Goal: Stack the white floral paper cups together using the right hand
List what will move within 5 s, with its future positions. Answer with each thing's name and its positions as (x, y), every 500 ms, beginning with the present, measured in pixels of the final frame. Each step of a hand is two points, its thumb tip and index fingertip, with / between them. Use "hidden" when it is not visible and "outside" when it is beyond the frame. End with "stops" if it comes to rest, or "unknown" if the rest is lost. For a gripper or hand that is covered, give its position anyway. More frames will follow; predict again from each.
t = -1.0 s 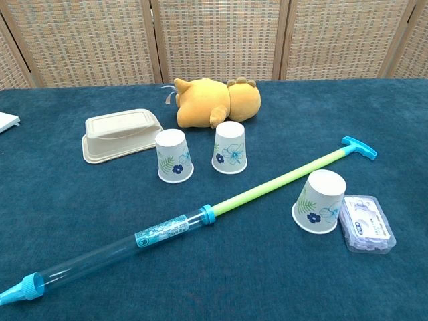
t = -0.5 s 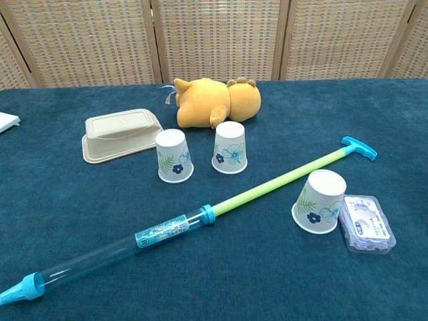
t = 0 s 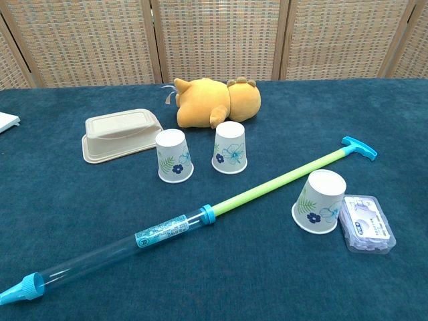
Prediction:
white floral paper cup: (319, 201) (319, 201) (319, 201) (319, 201) (319, 201) (320, 202) (318, 197) (307, 121) (266, 91) (225, 87) (193, 98)
five-fingered robot hand: outside outside (427, 189)/(388, 134) (401, 197)/(355, 144) (367, 205)/(320, 157) (345, 208)/(312, 173) (333, 205)/(311, 173) (324, 131)/(302, 91) (280, 99)/(261, 58) (237, 93)/(219, 54) (202, 102)/(187, 68)

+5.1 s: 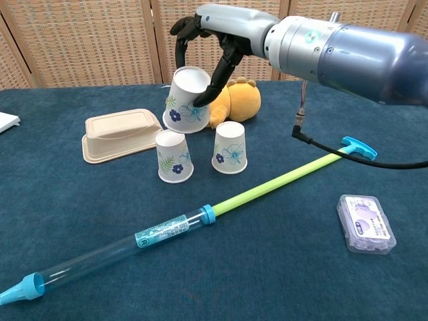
white floral paper cup: (187, 100) (179, 120) (172, 123) (173, 150) stops
white floral paper cup: (229, 148) (229, 148) (229, 148) (229, 148) (229, 148) (229, 148) (228, 146) (218, 131) (187, 96) (172, 105) (171, 122)
five-fingered robot hand: (195, 104)/(181, 70) (185, 124)/(172, 92) (177, 127)/(165, 95) (192, 128)/(169, 84) (239, 131)/(220, 98) (247, 143)/(228, 110) (244, 149)/(230, 121) (231, 136)/(224, 104) (203, 104)/(194, 65) (186, 112)/(178, 75) (192, 118)/(177, 74)

